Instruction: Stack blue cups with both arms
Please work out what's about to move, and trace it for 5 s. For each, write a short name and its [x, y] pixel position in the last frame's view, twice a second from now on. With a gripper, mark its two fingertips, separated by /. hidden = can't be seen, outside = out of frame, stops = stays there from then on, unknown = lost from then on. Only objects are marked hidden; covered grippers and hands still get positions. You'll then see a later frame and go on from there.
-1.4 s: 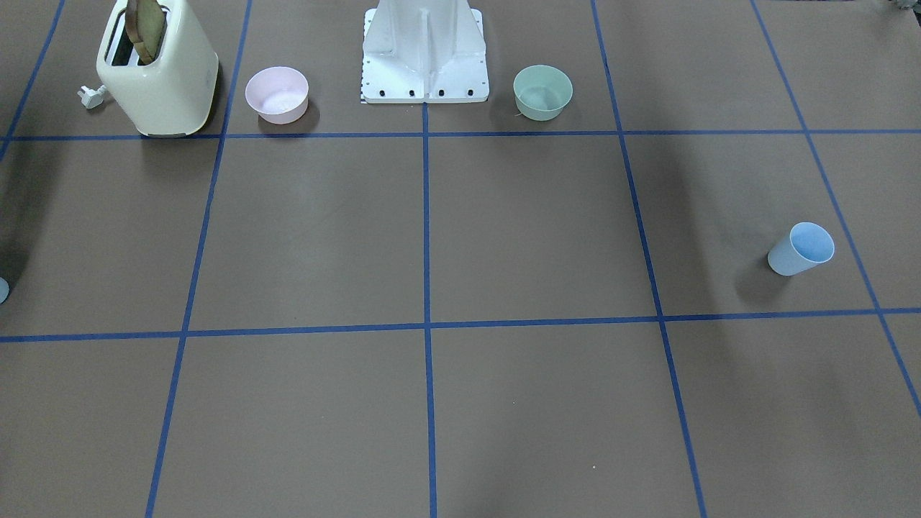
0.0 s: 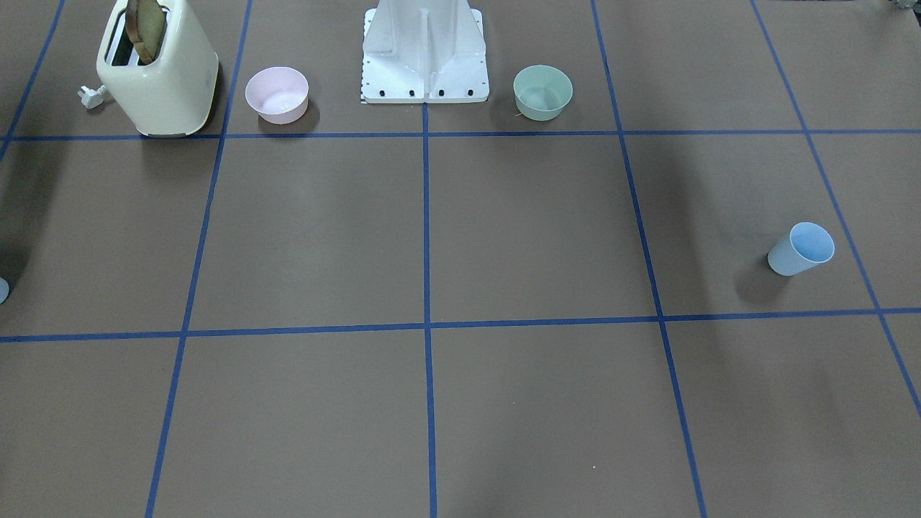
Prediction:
light blue cup: [800, 249] [800, 249] [800, 249] [800, 249] [800, 249] [800, 249] [797, 249] [793, 248] [789, 248] [725, 230] [648, 208]
robot's left gripper: outside outside/[884, 258] [913, 279]/[862, 267] [889, 274]/[840, 262] [870, 269]/[823, 256] [856, 267]/[810, 253] [841, 266]/[803, 253] [817, 263]/[815, 262] [799, 253]/[798, 253] [743, 239]/[742, 238] [651, 227]/[650, 226]

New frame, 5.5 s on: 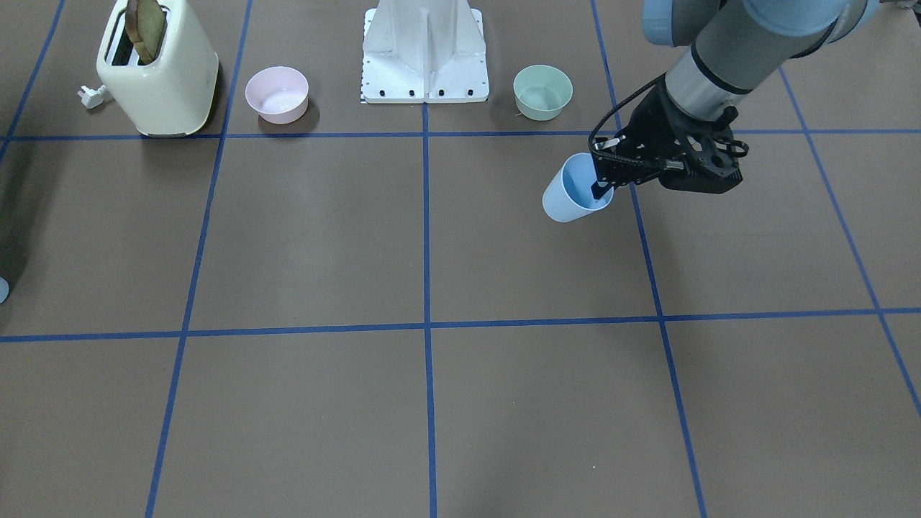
light blue cup: [577, 189] [553, 176] [529, 166] [503, 168] [482, 176] [465, 190] [449, 203] [439, 215] [430, 226] [424, 234] [422, 234]
robot's left gripper: [598, 195]/[596, 195] [566, 179]/[565, 179] [551, 173]/[550, 173] [525, 175]/[523, 175] [506, 179]/[504, 178] [484, 197]/[482, 197] [460, 214]/[459, 214] [455, 237]/[453, 237] [447, 237]/[446, 237] [445, 236]/[443, 236] [447, 238]/[433, 238]

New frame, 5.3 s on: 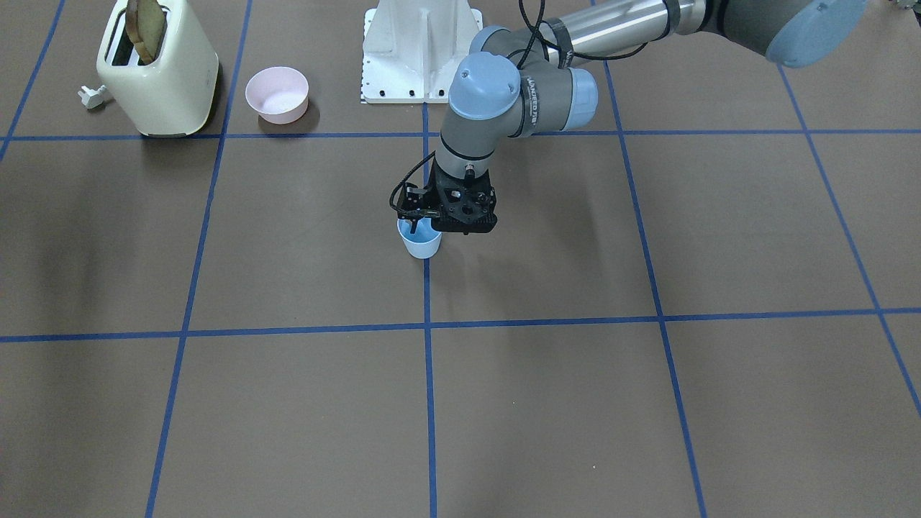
light blue cup: hidden [33, 285] [138, 245] [243, 208] [320, 191] [371, 191] [401, 199] [416, 203] [418, 205] stops
robot's left gripper: [459, 234]/[418, 232] [530, 222]/[475, 214] [714, 249]/[654, 233] [876, 282]/[811, 265] outside/[905, 268] outside stops
robot's right gripper: outside outside [142, 241]/[140, 241] [255, 188]/[252, 188] [310, 176]/[308, 176] [348, 183]/[345, 183] [379, 191]/[377, 190] [394, 194]/[392, 194] stops

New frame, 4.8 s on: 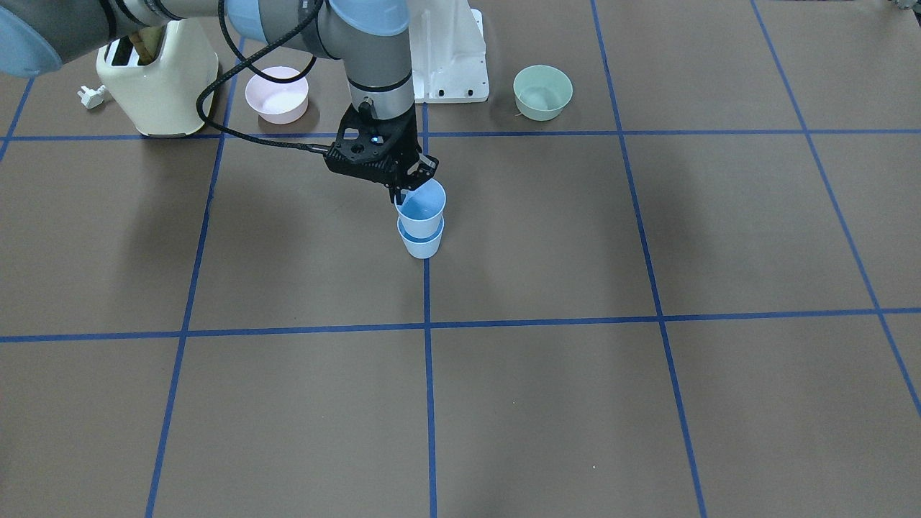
robot's right gripper: [399, 199]/[397, 198] [398, 200]/[396, 200] [400, 201]/[398, 200] [404, 204]/[397, 202] [416, 208]/[373, 201] [334, 237]/[271, 232] [150, 259]/[78, 261] outside outside outside outside

